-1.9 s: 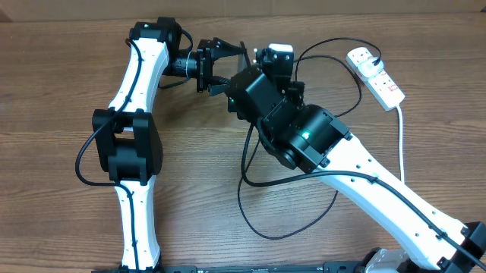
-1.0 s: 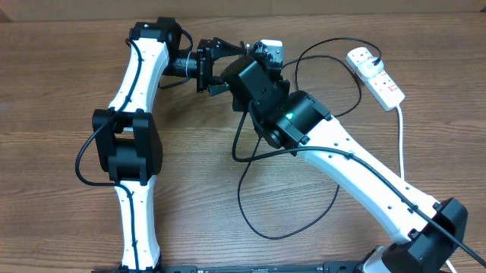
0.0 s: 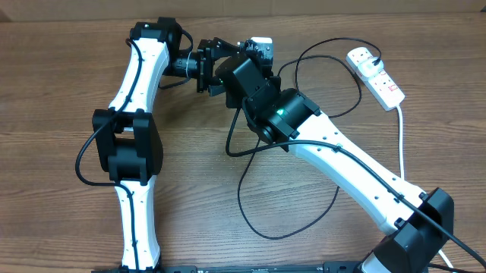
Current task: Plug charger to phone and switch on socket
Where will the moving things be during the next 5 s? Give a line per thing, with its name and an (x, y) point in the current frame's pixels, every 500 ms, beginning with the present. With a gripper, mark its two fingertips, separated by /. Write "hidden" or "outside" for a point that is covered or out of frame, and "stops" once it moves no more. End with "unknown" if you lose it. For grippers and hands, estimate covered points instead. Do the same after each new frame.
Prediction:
blue-screen Galaxy smartphone: hidden hidden hidden hidden hidden hidden hidden (237, 71) (238, 75) (236, 80) (196, 79)
robot's left gripper: (244, 82)/(245, 55) (244, 82)/(245, 55) (244, 82)/(246, 55) (244, 82)/(246, 54) (244, 80)/(245, 52) (244, 77)/(245, 53) (245, 72)/(245, 58) (245, 67)/(245, 64) (245, 68)/(245, 68) (238, 82)/(238, 82) (193, 64)/(193, 63)
robot's right gripper: (241, 78)/(256, 78) (244, 77)/(253, 77) (247, 78)/(251, 78) (248, 78)/(251, 79) (253, 78)/(257, 81) (250, 68)/(253, 72) (246, 69)/(248, 73) (242, 71)/(244, 76) (231, 66)/(250, 86) (265, 83)/(304, 100) (293, 91)/(330, 113)

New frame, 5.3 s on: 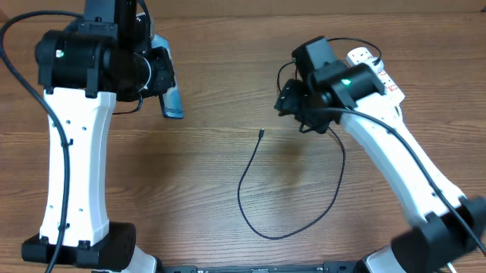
blue-screen Galaxy smartphone: (167, 77) (163, 91) stops
robot's left gripper: (165, 83)/(165, 83) (163, 93)/(163, 93) stops
robot's right gripper: (280, 108)/(306, 120) (268, 122)/(294, 132) (237, 128)/(269, 139) (243, 130)/(266, 137) (249, 134)/(267, 139) (253, 133)/(268, 137) (255, 138)/(268, 141) (257, 138)/(265, 140) (261, 138)/(262, 138) (259, 142)/(259, 142) (249, 143)/(263, 146)

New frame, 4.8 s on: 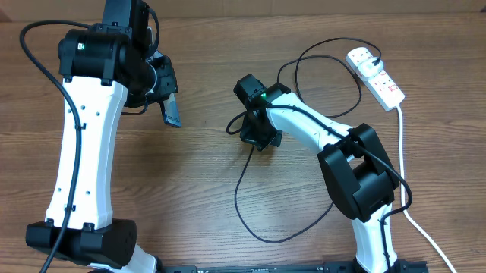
blue-screen Galaxy smartphone: (165, 89) (165, 89) (165, 88) (168, 80) (185, 45) (205, 33) (213, 36) (220, 39) (220, 37) (220, 37) (210, 34)
black charger cable: (306, 134) (306, 134) (307, 134) (306, 134) (302, 131) (298, 125) (295, 122) (292, 118) stops
robot's left gripper: (165, 93)/(165, 93) (165, 93)/(166, 93) (165, 93)/(166, 93) (166, 92)/(166, 92) (185, 40)/(185, 40) (206, 32)/(206, 32) (218, 34)/(218, 34) (220, 36)/(220, 36) (220, 34)/(220, 34) (221, 34)/(221, 34) (212, 30)/(212, 30)
robot's right gripper: (256, 143)/(257, 144) (251, 144)/(262, 146) (254, 144)/(258, 145) (254, 146)/(254, 146) (236, 134)/(236, 134) (224, 124)/(224, 124) (218, 112)/(218, 112) (222, 101)/(222, 101) stops

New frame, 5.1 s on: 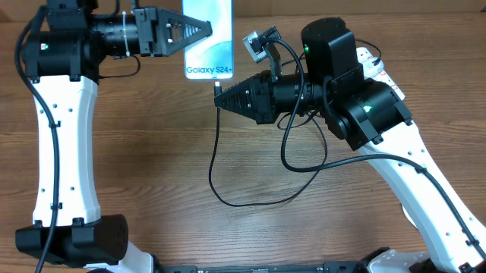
robot's right gripper: (220, 100)/(220, 100) (218, 97)/(218, 97) (213, 99)/(213, 99) (213, 97)/(213, 97) (208, 102)/(208, 102) stops

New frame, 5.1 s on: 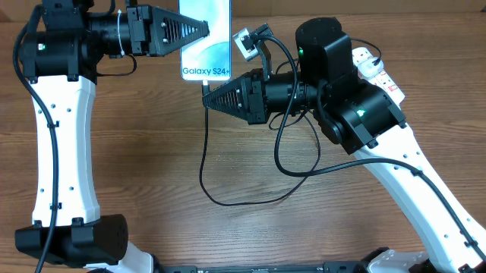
blue-screen Galaxy smartphone: (205, 34) (205, 34) (204, 34) (205, 34) (204, 43) (216, 67) (236, 96) (232, 102) (235, 105) (237, 110) (236, 113)
black charger cable: (287, 117) (288, 117) (287, 117) (287, 117) (286, 119) (286, 125) (286, 132) (285, 133) stops
robot's left gripper: (205, 29)/(205, 29) (205, 29)/(205, 29) (205, 29)/(205, 29) (204, 29)/(204, 29) (204, 35)/(204, 35) (219, 81)/(219, 81) (235, 99)/(235, 99) (231, 105)/(231, 105) (238, 109)/(238, 109) (234, 112)/(236, 111) (227, 114)/(235, 114)
robot's right gripper: (209, 99)/(209, 99) (211, 97)/(211, 97) (210, 94)/(210, 94) (206, 96)/(212, 90) (222, 99)/(241, 95) (296, 87)/(329, 101) (315, 92)/(351, 109) stops

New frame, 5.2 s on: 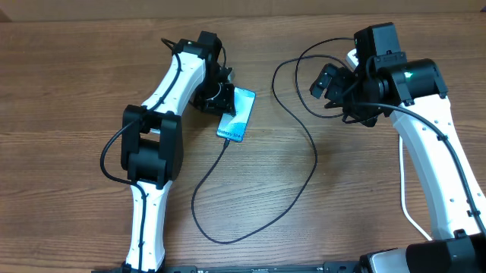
robot's left gripper: (222, 114)/(233, 114) (217, 117)/(229, 117) (198, 65)/(236, 64) (147, 69)/(196, 63) (149, 78)/(196, 73) stops
robot's right gripper: (314, 92)/(349, 110) (311, 97)/(346, 114) (312, 99)/(348, 116) (315, 101)/(351, 118) (315, 99)/(351, 116) (316, 94)/(352, 111) (321, 86)/(357, 103) (350, 80)/(385, 100) (372, 81)/(404, 106) (379, 73)/(410, 99) (390, 86)/(417, 112)

